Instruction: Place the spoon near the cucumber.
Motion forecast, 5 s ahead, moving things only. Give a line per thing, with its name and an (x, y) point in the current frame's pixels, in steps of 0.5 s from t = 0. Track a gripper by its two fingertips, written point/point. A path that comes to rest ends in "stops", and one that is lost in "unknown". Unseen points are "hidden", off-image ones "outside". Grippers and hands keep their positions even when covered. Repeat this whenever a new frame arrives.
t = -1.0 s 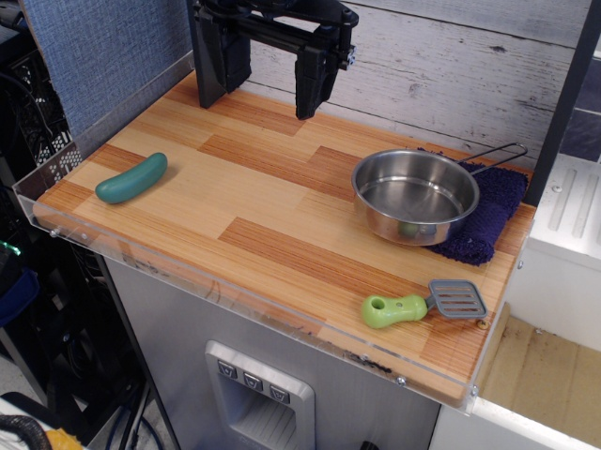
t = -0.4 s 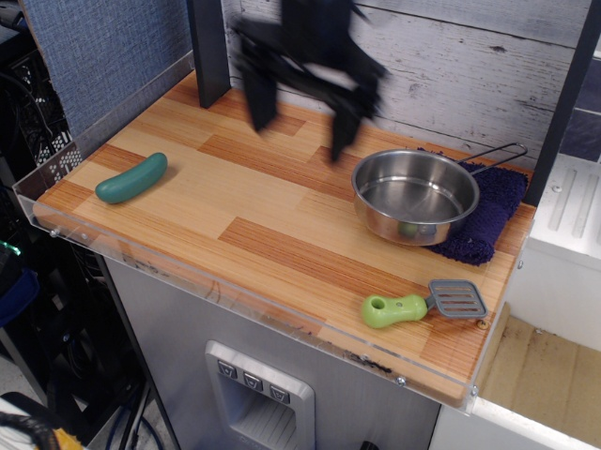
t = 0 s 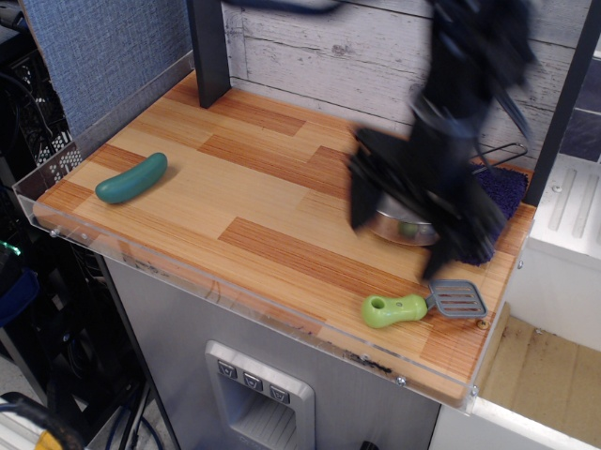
green-handled toy spatula: (424, 304) (420, 301) (417, 312) (416, 311) (416, 282) (353, 176) (255, 90) (225, 81) (207, 125) stops
black robot gripper: (356, 230)/(425, 280) (372, 284)/(432, 337) (362, 316)/(418, 364) (380, 325)/(414, 356) (382, 299)/(416, 327) (324, 196)/(356, 214) (230, 108)/(259, 122) (201, 97)/(228, 107) (184, 138)/(209, 148) (176, 115)/(216, 129) (168, 93)/(222, 110)

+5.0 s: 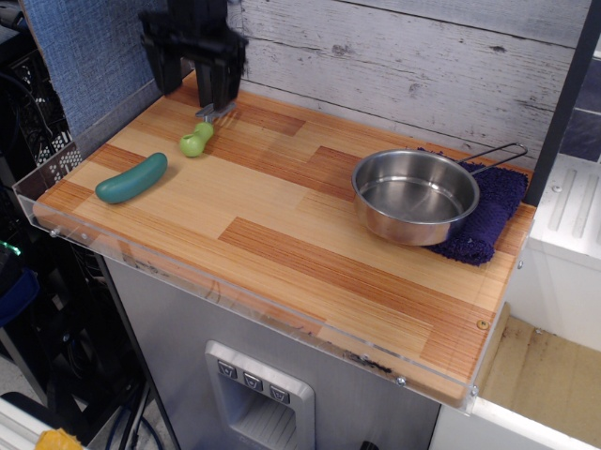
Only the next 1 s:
black robot gripper: (168, 93)/(222, 110) (201, 76)/(257, 93) (235, 59)/(292, 76)

